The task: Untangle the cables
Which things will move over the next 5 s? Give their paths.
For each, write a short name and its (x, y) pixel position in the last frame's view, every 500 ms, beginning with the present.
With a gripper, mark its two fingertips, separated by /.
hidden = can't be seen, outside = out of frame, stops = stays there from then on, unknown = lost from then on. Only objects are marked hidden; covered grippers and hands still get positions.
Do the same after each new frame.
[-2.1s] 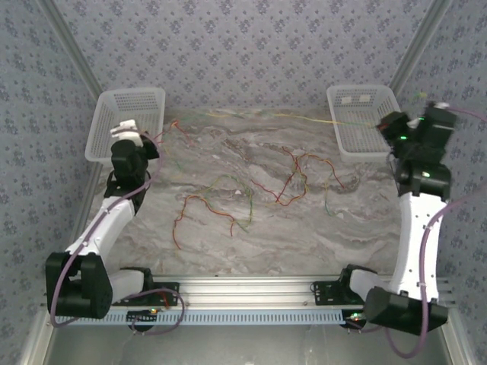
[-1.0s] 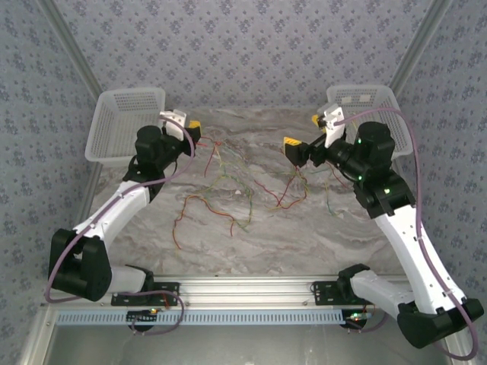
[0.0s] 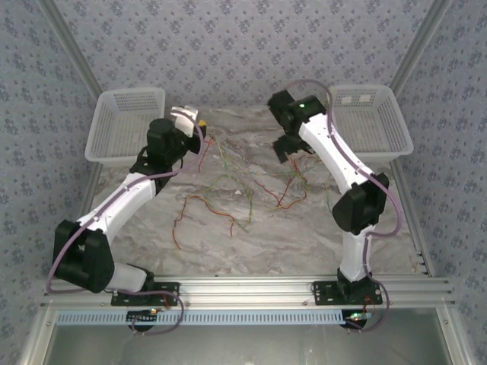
red cable: (206, 148) (217, 133) (219, 133) (224, 134) (226, 136) (214, 131) (201, 127) (152, 125) (153, 127) (204, 134) (202, 143)
yellow cable: (255, 162) (247, 147) (243, 135) (245, 138) (241, 133) (248, 136) (255, 138) (302, 128) (327, 109) (302, 98) (286, 101)
green cable: (256, 163) (247, 148) (243, 141) (246, 143) (242, 139) (247, 139) (253, 139) (300, 128) (326, 107) (299, 95) (283, 98)
robot's left gripper: (203, 123)/(204, 124) (209, 120)/(210, 121) (216, 116)/(217, 117) (221, 118)/(222, 119) (223, 118)/(224, 119) (217, 123)/(218, 123) (169, 113)/(170, 113) (140, 126)/(142, 126) (118, 127)/(119, 126) (220, 115)/(221, 115) (245, 106)/(261, 110)
robot's right gripper: (290, 156)/(317, 143) (240, 146)/(258, 133) (238, 153)/(254, 135) (237, 142)/(251, 125) (231, 130)/(243, 117) (232, 117)/(233, 117) (260, 122)/(261, 121) (313, 122)/(314, 121) (382, 112)/(383, 113) (312, 77)/(313, 77) (321, 82)/(322, 82)

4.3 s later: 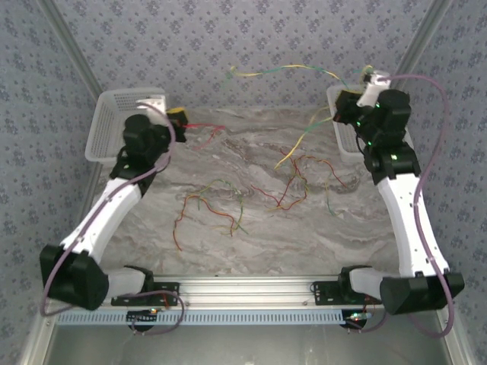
red cable: (205, 131) (203, 140) (200, 149) (207, 156) (228, 160) (240, 161) (238, 158) (239, 159) (243, 163) stops
yellow cable: (308, 97) (292, 100) (277, 103) (273, 108) (289, 116) (300, 121) (301, 119) (290, 124) (263, 140) (251, 148) (255, 144)
green cable: (306, 94) (290, 97) (274, 101) (271, 106) (288, 115) (299, 120) (299, 118) (288, 123) (262, 140) (251, 151) (255, 146)
robot's left gripper: (182, 110)/(184, 110) (245, 111)/(247, 112) (211, 121)/(236, 126) (215, 108)/(238, 120) (226, 143)/(238, 166) (248, 148)/(250, 162) (224, 113)/(225, 114) (227, 120)/(243, 140) (201, 85)/(223, 103) (247, 129)/(258, 142) (264, 140)/(271, 156)
robot's right gripper: (342, 92)/(343, 92) (317, 74)/(318, 74) (316, 90)/(317, 91) (293, 102)/(294, 102) (317, 115)/(317, 115) (326, 118)/(326, 119) (328, 119)/(328, 119) (326, 120)/(327, 121) (277, 136)/(278, 136) (269, 130)/(270, 130) (280, 123)/(281, 123)

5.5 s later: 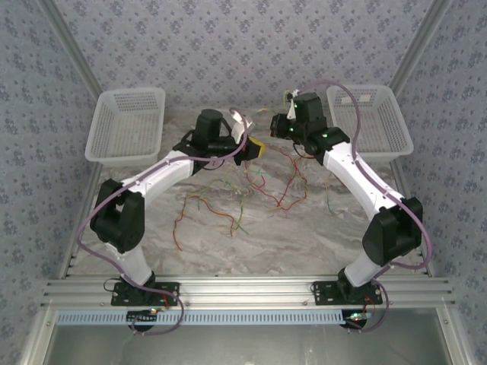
yellow cable: (256, 139) (253, 135) (251, 135) (249, 133) (248, 129) (246, 130) (242, 131) (188, 111) (144, 110) (141, 118) (142, 122)
green cable: (256, 141) (253, 137) (251, 137) (249, 135) (248, 132) (246, 133) (242, 134) (189, 114) (146, 112) (143, 118) (143, 119)
robot's left gripper: (263, 147)/(264, 148) (260, 139)/(267, 148) (254, 138)/(261, 146) (242, 131)/(255, 141) (253, 135)/(261, 144) (255, 140)/(264, 151) (259, 137)/(260, 138) (195, 109)/(196, 109) (129, 101)/(131, 101) (130, 109)/(131, 109) (146, 126)/(148, 127)
robot's right gripper: (273, 122)/(274, 123) (257, 120)/(257, 120) (251, 126)/(252, 127) (245, 127)/(246, 128) (244, 120)/(244, 121) (242, 124)/(242, 125) (238, 123)/(238, 124) (256, 116)/(277, 121) (269, 133)/(294, 135) (275, 137)/(300, 139) (270, 140)/(295, 143)

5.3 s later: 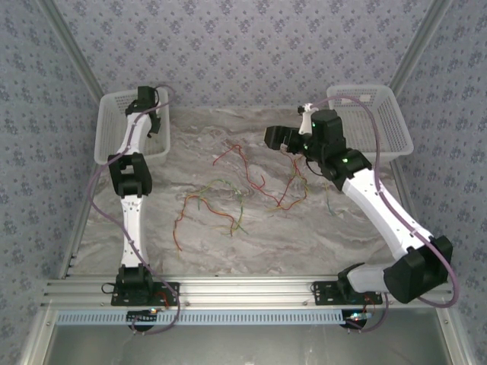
red cable: (243, 163) (243, 163) (243, 163) (247, 159) (258, 112) (359, 116) (357, 124) (355, 130) stops
yellow cable: (225, 199) (225, 199) (225, 199) (225, 199) (225, 199) (225, 199) (225, 199) (225, 199) (225, 199) (226, 195) (230, 173)
green cable: (226, 199) (226, 199) (226, 199) (226, 199) (226, 199) (226, 199) (226, 199) (226, 199) (226, 199) (226, 195) (229, 174)
red cable twisted with yellow and green: (199, 216) (199, 216) (199, 216) (199, 216) (199, 216) (199, 216) (199, 216) (199, 216) (199, 216) (198, 216) (189, 214)
robot's left gripper: (144, 126)/(146, 127) (139, 119)/(161, 125) (121, 84)/(150, 88) (144, 124)/(174, 124) (158, 158)/(184, 157) (205, 151)/(228, 158) (210, 162)/(233, 169) (215, 169)/(237, 175) (182, 192)/(202, 190) (176, 190)/(197, 187) (174, 181)/(195, 178)
robot's right gripper: (269, 132)/(293, 135) (251, 150)/(270, 149) (238, 164)/(252, 161) (247, 155)/(247, 155) (260, 109)/(260, 109) (364, 112)/(364, 112) (350, 120)/(369, 130) (291, 132)/(315, 133) (235, 208)/(249, 202) (223, 182)/(226, 180) (231, 163)/(232, 163)

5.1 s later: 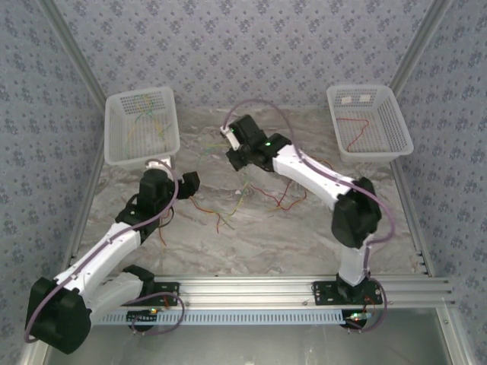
yellow cable: (231, 169) (250, 195) (246, 196) (244, 194) (244, 197) (241, 210) (247, 217) (247, 217) (245, 215) (245, 213) (241, 203)
green cable: (229, 170) (250, 197) (247, 199) (245, 198) (244, 200) (241, 211) (247, 217) (247, 217) (245, 216) (244, 214) (234, 205)
robot's left gripper: (173, 176)/(194, 173) (191, 159)/(207, 168) (211, 161)/(225, 179) (215, 165)/(227, 179) (222, 174)/(223, 175) (234, 189)/(234, 191) (241, 192)/(242, 193) (241, 193)/(241, 194) (240, 189)/(240, 190) (238, 186)/(239, 187) (235, 181)/(235, 182)
robot's right gripper: (235, 154)/(236, 153) (251, 174)/(252, 174) (247, 174)/(247, 174) (242, 176)/(242, 175) (242, 177)/(242, 177) (245, 167)/(258, 153) (237, 180)/(240, 172) (235, 187)/(235, 187) (242, 200)/(253, 177) (235, 195)/(241, 182) (244, 177)/(244, 177)

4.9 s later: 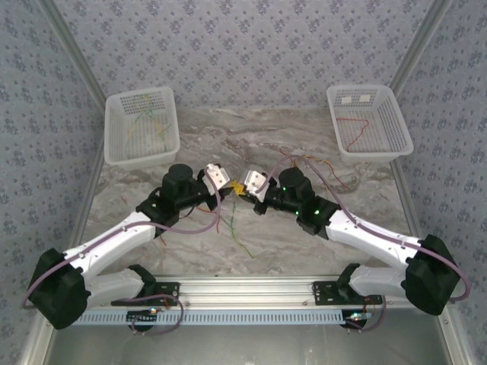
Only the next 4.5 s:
yellow cable: (237, 212) (254, 167) (272, 157) (291, 155) (310, 153) (277, 147) (247, 141) (228, 142) (226, 157) (218, 160)
green cable: (236, 212) (227, 176) (200, 158) (168, 145) (136, 132) (132, 134) stops
robot's left gripper: (235, 181)/(236, 182) (211, 168)/(212, 168) (174, 159)/(175, 159) (125, 139)/(126, 138) (114, 113)/(116, 112) (129, 123)/(142, 118) (186, 124)/(210, 134) (225, 154)/(229, 157) (222, 141)/(223, 142) (220, 135)/(220, 135)
robot's right gripper: (237, 187)/(238, 186) (283, 150)/(284, 149) (325, 143)/(325, 143) (368, 150)/(368, 151) (353, 143)/(353, 143) (316, 126)/(317, 127) (265, 118)/(265, 118) (254, 120)/(254, 120) (247, 154)/(248, 154) (219, 159)/(219, 159)

